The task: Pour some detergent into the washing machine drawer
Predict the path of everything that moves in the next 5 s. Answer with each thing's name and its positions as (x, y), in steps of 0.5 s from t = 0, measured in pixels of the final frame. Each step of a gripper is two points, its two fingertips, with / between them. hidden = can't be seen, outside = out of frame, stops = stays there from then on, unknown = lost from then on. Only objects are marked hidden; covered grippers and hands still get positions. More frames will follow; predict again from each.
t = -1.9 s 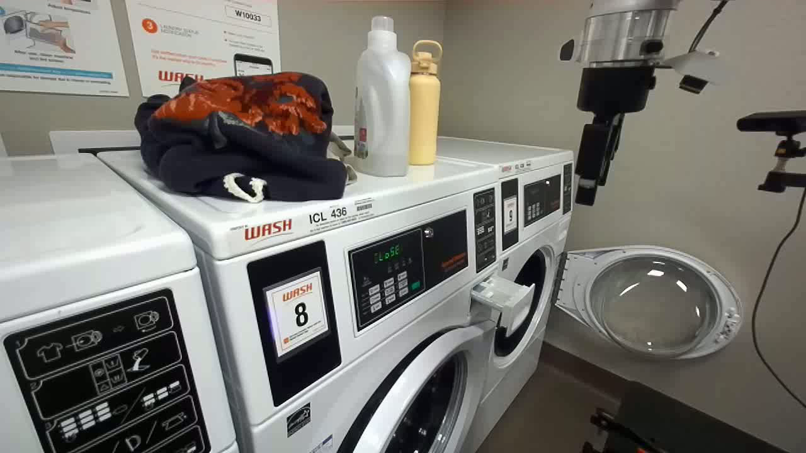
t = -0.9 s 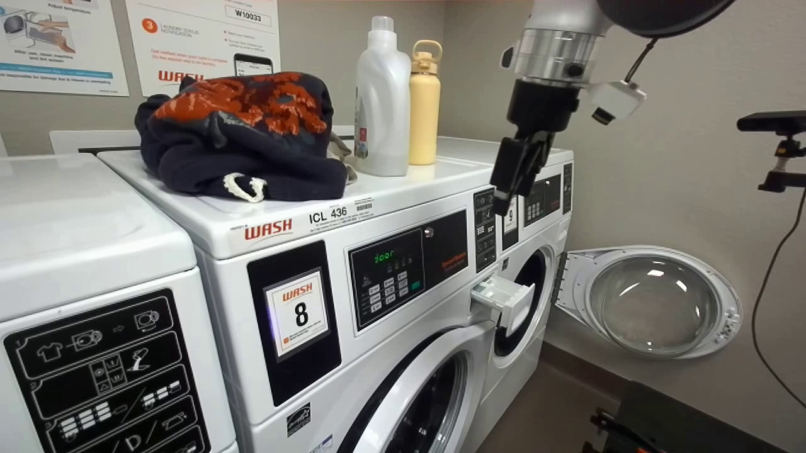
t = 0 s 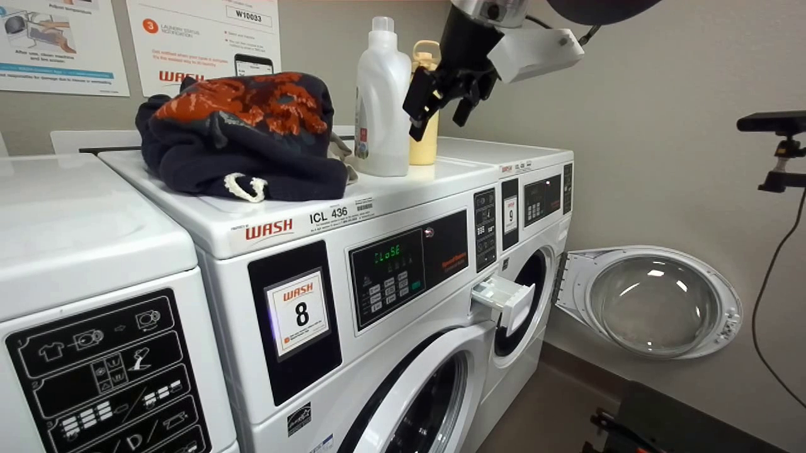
gripper: (454, 122)/(415, 136) (435, 99)/(395, 109) (417, 106)/(377, 115) (406, 112)/(368, 120) (396, 114)/(358, 115) (388, 114)/(354, 113) (375, 118)/(358, 117) (372, 118)/(363, 118) (371, 117)/(363, 117) (362, 105)/(353, 105) (372, 107)/(363, 107)

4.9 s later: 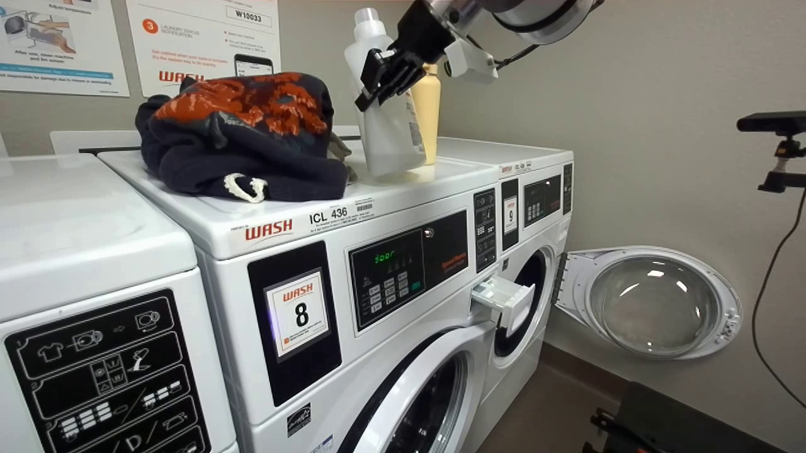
translucent white detergent bottle: (384, 97) (397, 101) (401, 102) (400, 102) (396, 102) (391, 102) (387, 102) (379, 101) (377, 100) (381, 99) (400, 95)
gripper: (370, 105)/(360, 105) (382, 117)/(370, 118) (397, 112)/(369, 116) (389, 106)/(361, 109) (383, 112)/(358, 117) (380, 110)/(353, 116) (369, 105)/(341, 108) (360, 104)/(339, 104) (358, 106)/(351, 106) (361, 107)/(353, 106) (366, 105)/(357, 105)

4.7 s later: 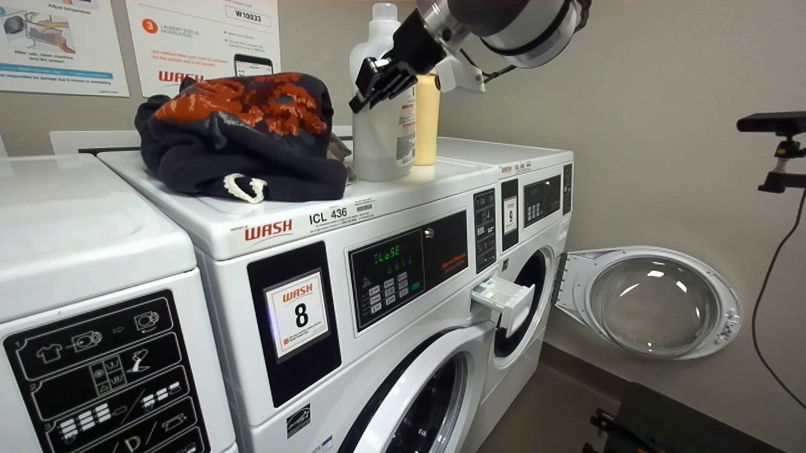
translucent white detergent bottle: (383, 99) (409, 92) (435, 86) (487, 105) (509, 143) (502, 184) (493, 210) (488, 232) (481, 252) (473, 264) (470, 262)
gripper: (362, 107)/(354, 107) (367, 104)/(358, 103) (405, 86)/(395, 84) (465, 94)/(456, 90) (489, 133)/(481, 129) (482, 169)/(476, 164) (478, 186)/(472, 179) (477, 195)/(472, 186) (475, 212)/(471, 201) (470, 222)/(467, 211) (470, 220)/(467, 208)

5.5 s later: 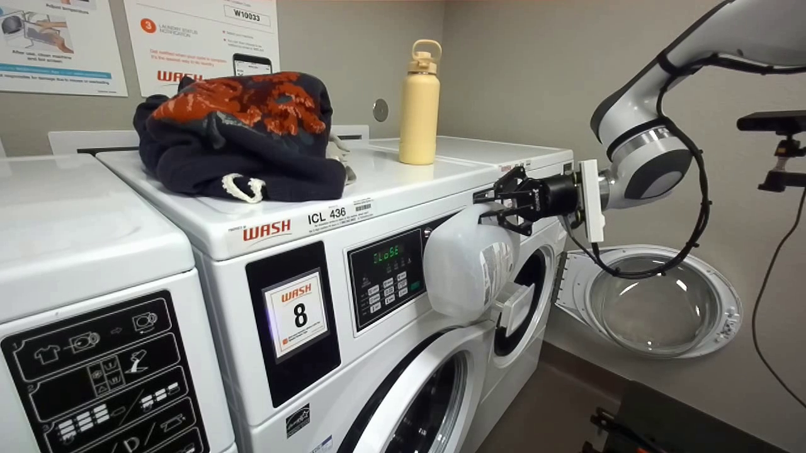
translucent white detergent bottle: (472, 258) (472, 258) (471, 259) (475, 264) (480, 271) (479, 270) (479, 266) (479, 265) (482, 270) (481, 279) (496, 287)
gripper: (476, 218)/(475, 206) (472, 230)/(471, 218) (475, 223)/(475, 211) (486, 221)/(486, 209) (490, 235)/(490, 223) (490, 233)/(491, 221) (490, 230)/(491, 218) (490, 229)/(491, 217) (489, 232)/(489, 220) (479, 237)/(477, 224) (488, 243)/(485, 231)

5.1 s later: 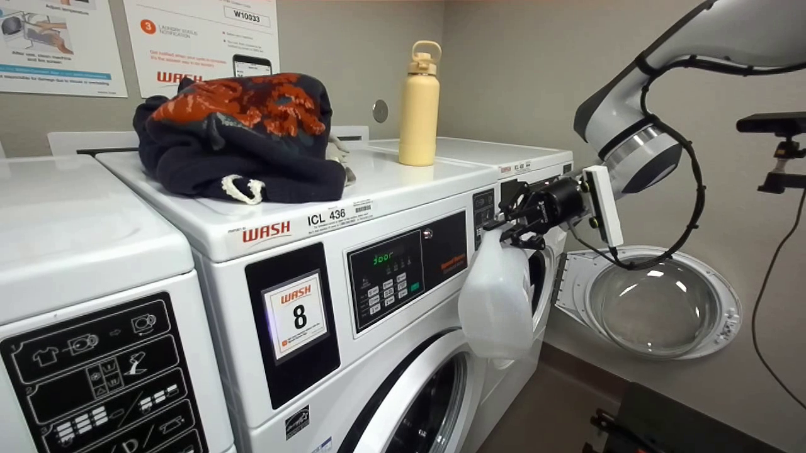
translucent white detergent bottle: (497, 288) (499, 269) (499, 244) (492, 194) (463, 124) (426, 80) (401, 85) (396, 102) stops
gripper: (490, 243)/(486, 231) (487, 234)/(482, 224) (486, 214)/(480, 205) (475, 168)/(468, 160) (447, 99)/(439, 90) (397, 60)/(388, 53) (367, 86)/(356, 83) (368, 103)/(358, 101) (378, 83)/(351, 79) (387, 63)/(346, 56) (410, 38)/(366, 31)

